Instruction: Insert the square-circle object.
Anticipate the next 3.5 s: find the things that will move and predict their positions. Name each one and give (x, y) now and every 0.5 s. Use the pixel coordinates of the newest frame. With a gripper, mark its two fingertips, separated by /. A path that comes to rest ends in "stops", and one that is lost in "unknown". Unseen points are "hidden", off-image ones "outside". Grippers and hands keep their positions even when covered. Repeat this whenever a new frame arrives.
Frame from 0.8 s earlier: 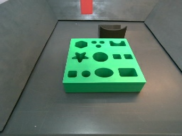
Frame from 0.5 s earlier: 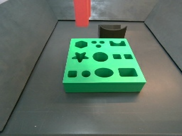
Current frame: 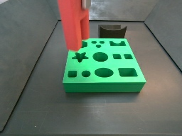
red square-circle peg: (74, 18) (72, 32) (73, 42) (76, 50) (78, 57) (75, 60) (72, 66) (71, 70)
green shape board: (103, 64) (103, 64) (103, 64) (103, 64) (103, 64) (101, 64) (99, 65) (98, 66)
gripper: (87, 6)/(68, 4) (82, 30)/(70, 24) (80, 42)/(74, 35) (79, 51)/(78, 43) (81, 62)/(82, 52) (77, 63)/(78, 54) (74, 73)/(76, 64) (73, 76)/(76, 67)

